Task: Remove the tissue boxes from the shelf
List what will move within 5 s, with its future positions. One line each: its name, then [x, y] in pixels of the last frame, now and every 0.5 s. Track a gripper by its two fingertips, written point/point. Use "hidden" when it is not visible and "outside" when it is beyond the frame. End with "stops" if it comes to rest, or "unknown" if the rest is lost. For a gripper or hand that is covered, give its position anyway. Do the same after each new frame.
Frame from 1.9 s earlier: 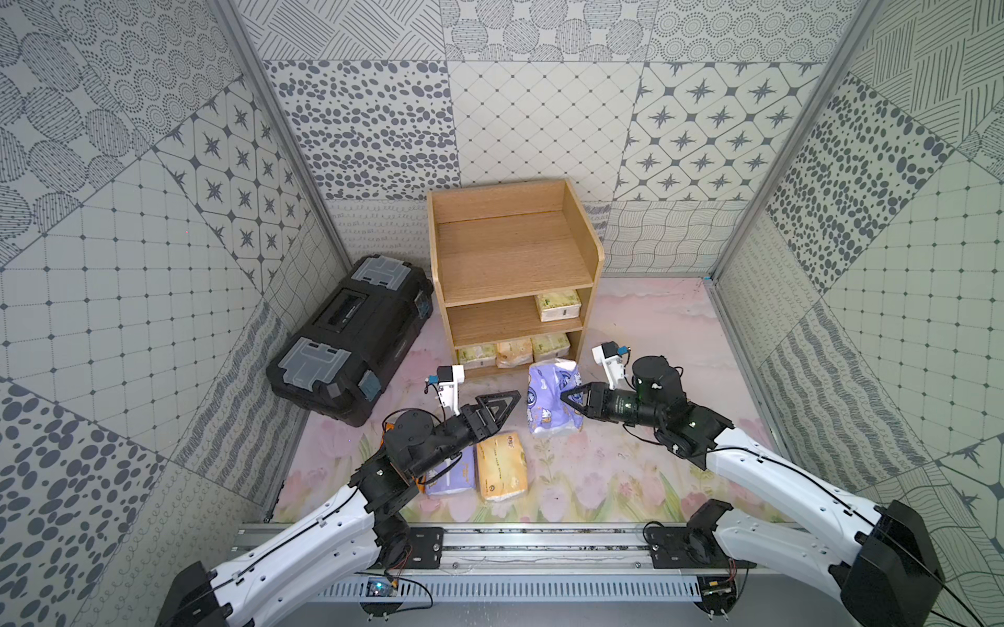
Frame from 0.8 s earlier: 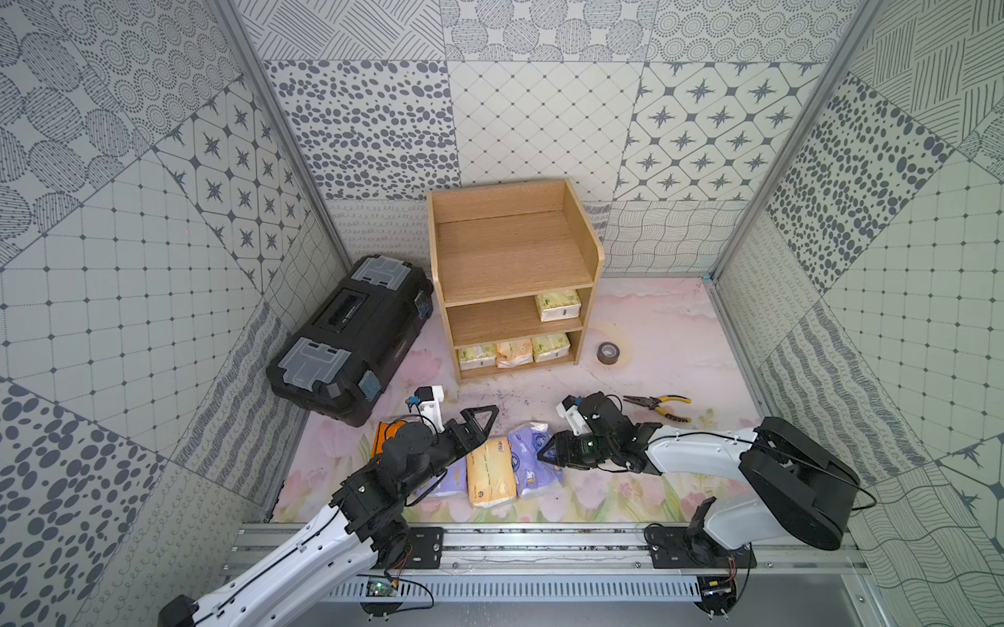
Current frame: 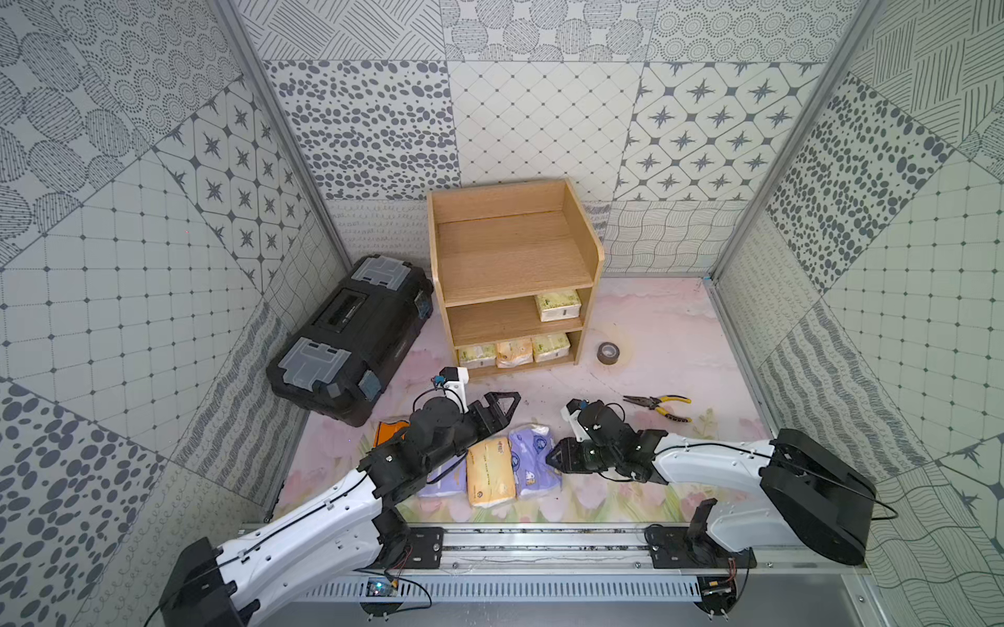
yellow tissue pack: [557, 303] [557, 303] [557, 303] [560, 301] [559, 304] [556, 312] [552, 320] [549, 325] [552, 329] [558, 341] [560, 358]
robot's left gripper: [497, 405]/[517, 394] [520, 355]/[537, 346] [527, 320]/[542, 310] [537, 306]/[547, 299] [539, 301]/[539, 301] [538, 316]/[538, 316] [531, 327]/[531, 327] [529, 332]/[529, 332] [516, 337]/[530, 324] [504, 359]/[520, 345] [529, 374]/[543, 363]
robot's right gripper: [547, 460]/[556, 461] [576, 398]/[594, 402] [590, 397]/[608, 402] [592, 397]/[609, 401] [594, 397]/[610, 402] [584, 370]/[599, 382] [571, 332]/[583, 354] [558, 327]/[563, 341] [561, 330]/[564, 338] [573, 351]/[576, 357] [572, 369]/[573, 374]

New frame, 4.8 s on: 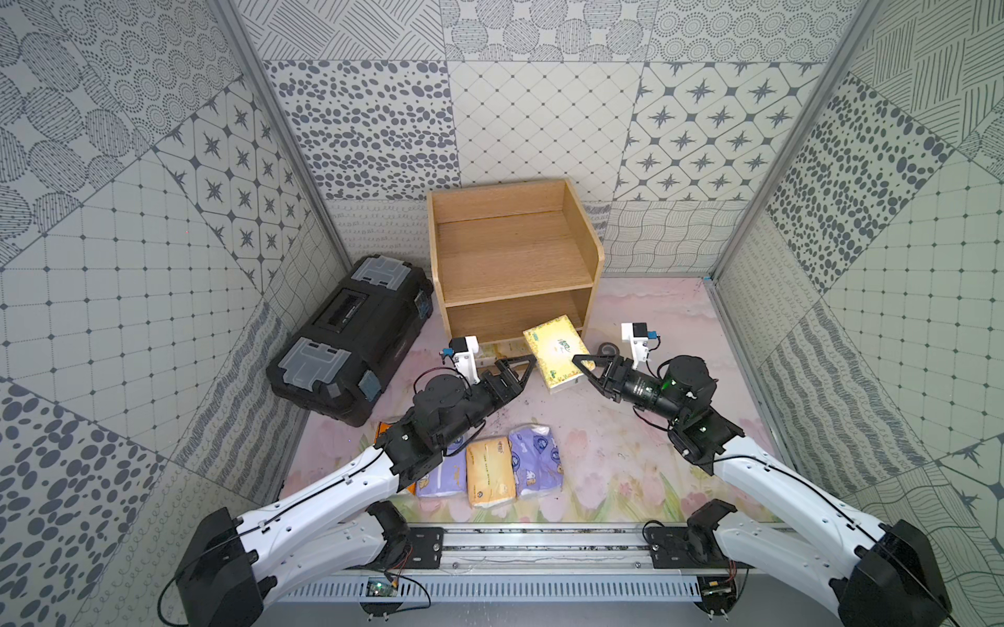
purple tissue pack: [535, 461] [535, 461] [535, 461] [535, 461] [535, 461] [535, 461] [533, 461] [526, 464] [518, 466] [508, 467] [486, 470]
light orange tissue pack: [491, 470] [491, 470] [491, 470] [491, 470] [491, 470] [491, 470] [489, 471] [482, 472] [474, 474] [464, 475] [439, 478]
purple tissue pack: [442, 462] [442, 462] [442, 462] [442, 462] [442, 462] [442, 462] [441, 462] [433, 462] [425, 462] [416, 462] [394, 466]
bright orange tissue pack: [394, 456] [394, 456] [394, 456] [394, 456] [394, 456] [394, 456] [392, 456] [385, 455] [378, 455] [369, 455] [348, 459]
yellow tissue pack: [559, 351] [561, 366] [565, 373] [582, 415] [605, 450] [602, 455] [592, 457] [578, 460] [565, 462] [552, 466] [533, 469]
robot's left gripper: [515, 370]/[531, 358] [542, 374]/[549, 369] [547, 378]/[552, 374] [564, 421]/[572, 418] [595, 447]/[605, 446] [589, 448]/[604, 447] [566, 433]/[595, 431] [511, 420]/[537, 410] [490, 427]/[513, 414] stops
robot's right gripper: [573, 360]/[575, 364] [576, 378]/[577, 382] [592, 383]/[603, 394] [614, 399]/[636, 411] [616, 402]/[639, 414] [616, 403]/[640, 415] [608, 422]/[630, 435] [594, 444]/[608, 453] [570, 456]/[582, 461] [559, 457]/[571, 461] [536, 454]/[554, 459]

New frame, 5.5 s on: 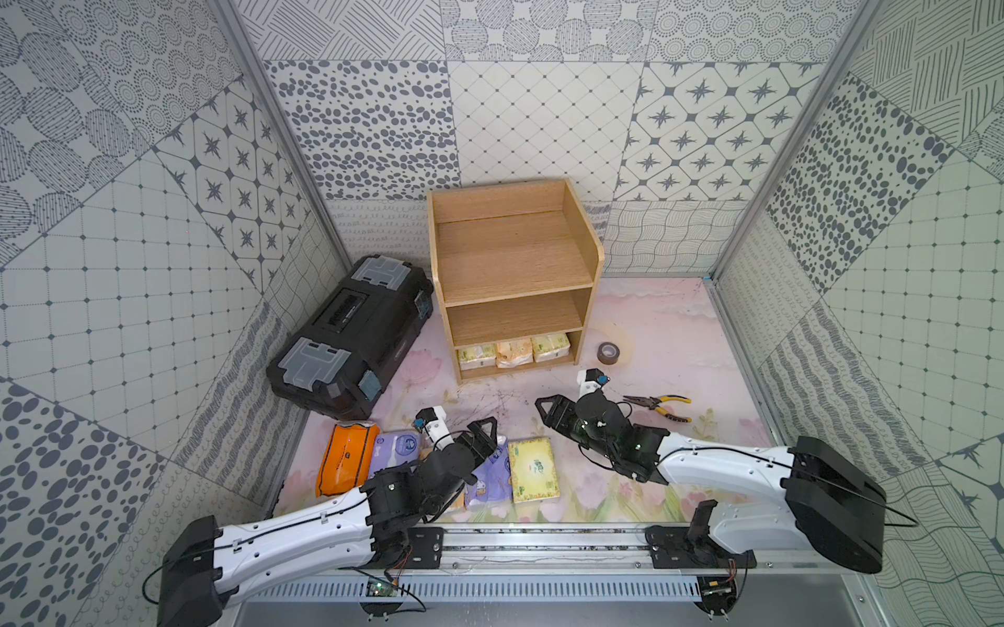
light orange tissue pack: [513, 350] [513, 350] [513, 350] [513, 350] [515, 354] [517, 361] [519, 365] [519, 365] [521, 365] [518, 360] [516, 375]
robot's left gripper: [475, 436]/[495, 418] [463, 426]/[482, 407] [453, 421]/[472, 401] [454, 421]/[473, 402] [459, 421]/[479, 400] [471, 410]/[490, 387] [493, 397]/[506, 372] [507, 392]/[515, 373] [511, 382]/[514, 374] [508, 374]/[510, 369] [501, 379]/[503, 375]
robot's right gripper: [537, 401]/[554, 411] [513, 374]/[524, 386] [513, 361]/[521, 373] [517, 361]/[519, 364] [522, 369]/[522, 370] [526, 378]/[526, 379] [527, 385]/[528, 386] [527, 388]/[527, 390] [526, 389]/[526, 390] [528, 376]/[537, 389] [553, 380]/[573, 396]

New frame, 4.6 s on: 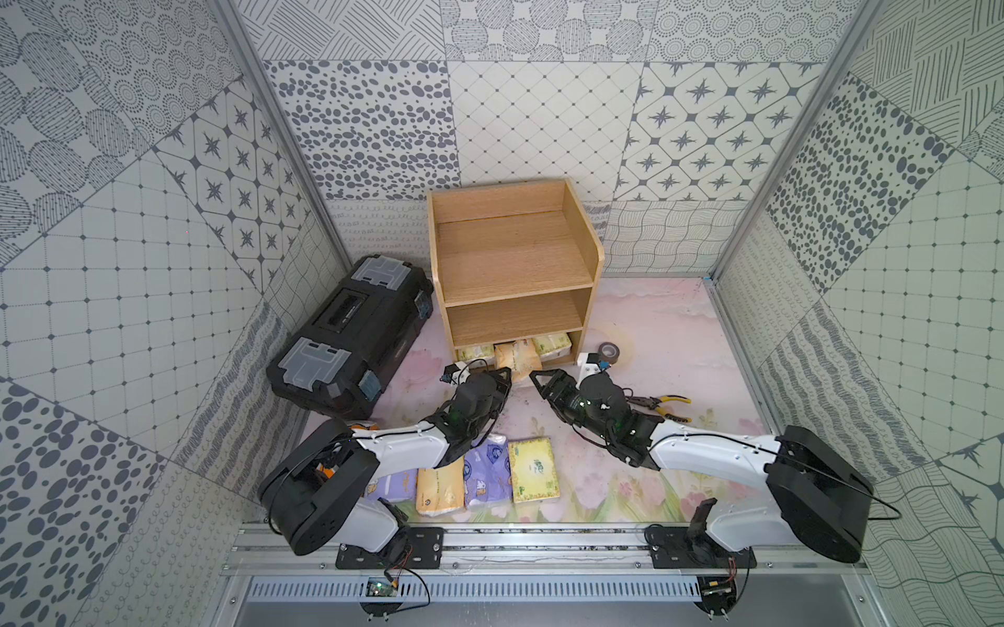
light orange tissue pack: [518, 359] [515, 379] [513, 396] [515, 398] [551, 390] [596, 437] [585, 464] [580, 466] stops
robot's left gripper: [507, 372]/[509, 367] [500, 387]/[502, 383] [498, 405]/[500, 402] [497, 410]/[501, 403] [485, 418]/[493, 403] [469, 423]/[484, 408] [466, 427]/[483, 412] [467, 430]/[484, 413] [472, 430]/[490, 413] [473, 428]/[489, 411] [458, 419]/[471, 398]
robot's right gripper: [532, 374]/[544, 389] [551, 383]/[571, 399] [522, 394]/[535, 407] [521, 392]/[523, 396] [559, 385]/[562, 388] [602, 431]/[608, 432] [589, 457]/[595, 458] [585, 448]/[605, 453] [588, 451]/[596, 453] [581, 433]/[597, 437] [525, 386]/[538, 390]

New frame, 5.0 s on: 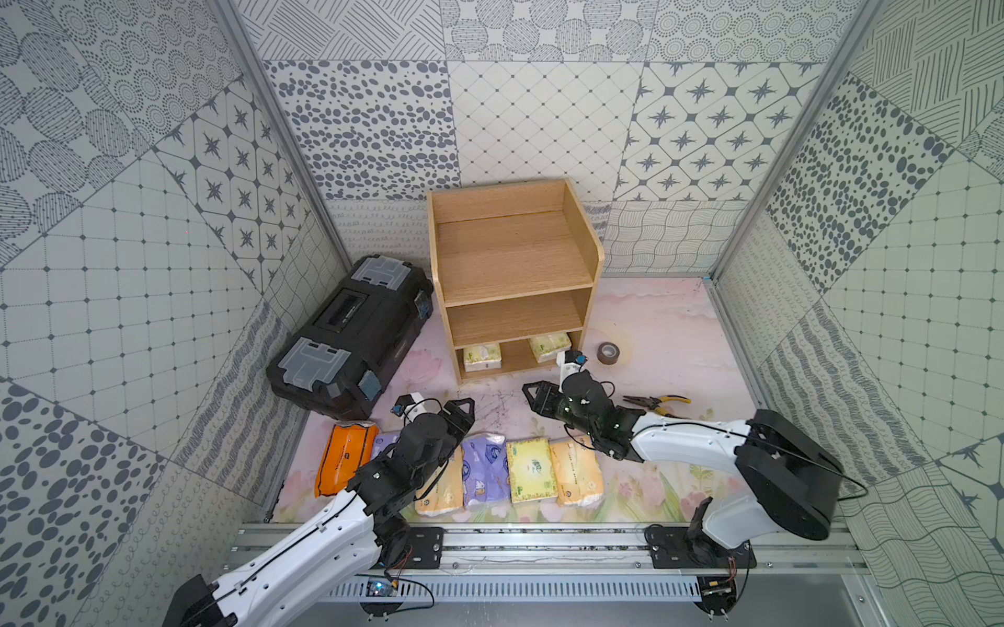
robot's left gripper: [458, 419]/[471, 398] [451, 413]/[463, 391] [453, 412]/[467, 390] [455, 411]/[469, 389] [458, 409]/[470, 387] [466, 406]/[478, 381] [480, 398]/[489, 372] [487, 385]/[492, 359] [486, 375]/[487, 361] [484, 371]/[485, 363] [488, 379]/[488, 371]
robot's right gripper: [525, 386]/[538, 390] [499, 365]/[509, 371] [496, 358]/[503, 363] [497, 354]/[500, 356] [503, 363]/[504, 364] [502, 371]/[503, 372] [505, 383]/[506, 384] [506, 377]/[507, 378] [507, 374]/[507, 375] [508, 360]/[514, 385] [502, 366]/[509, 390]

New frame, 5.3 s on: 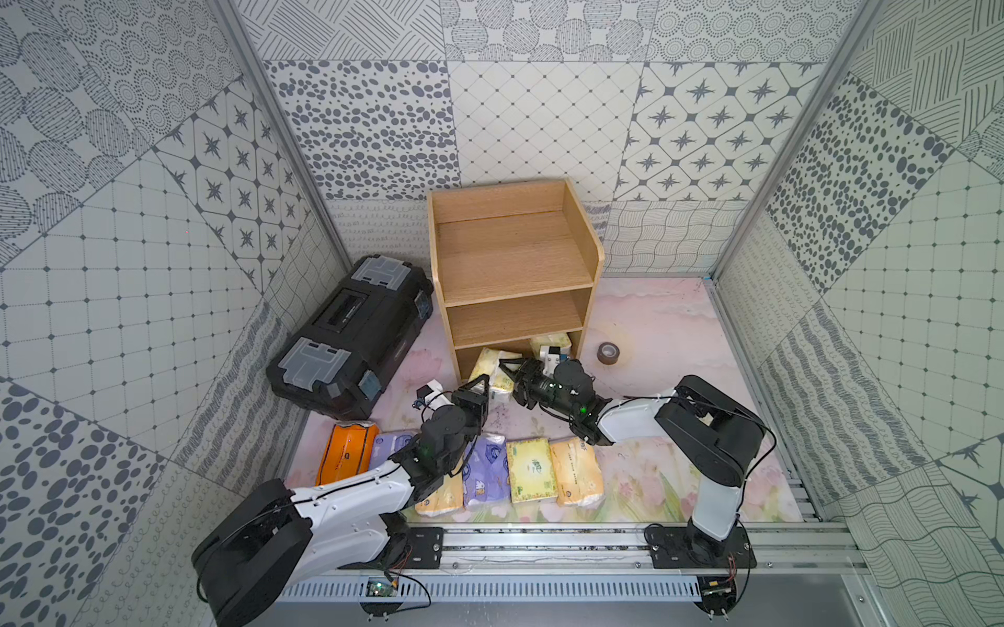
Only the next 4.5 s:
yellow tissue pack: [494, 371] [513, 379] [534, 389] [546, 409] [550, 408] [556, 408] [558, 406] [574, 414] [601, 430] [626, 449]
robot's left gripper: [486, 383]/[486, 375] [475, 398]/[476, 375] [468, 413]/[479, 397] [504, 423]/[519, 412] [530, 413]/[538, 408] [537, 409]/[544, 402] [543, 407]/[546, 404] [552, 404]/[555, 401] [590, 427]/[596, 425] [626, 445]/[635, 443]
robot's right gripper: [498, 361]/[501, 376] [506, 370]/[509, 377] [536, 382]/[541, 385] [543, 403]/[548, 404] [545, 402]/[549, 403] [553, 403]/[557, 405] [554, 401]/[558, 404] [591, 390]/[607, 400] [630, 396]/[651, 407] [645, 401]/[667, 412]

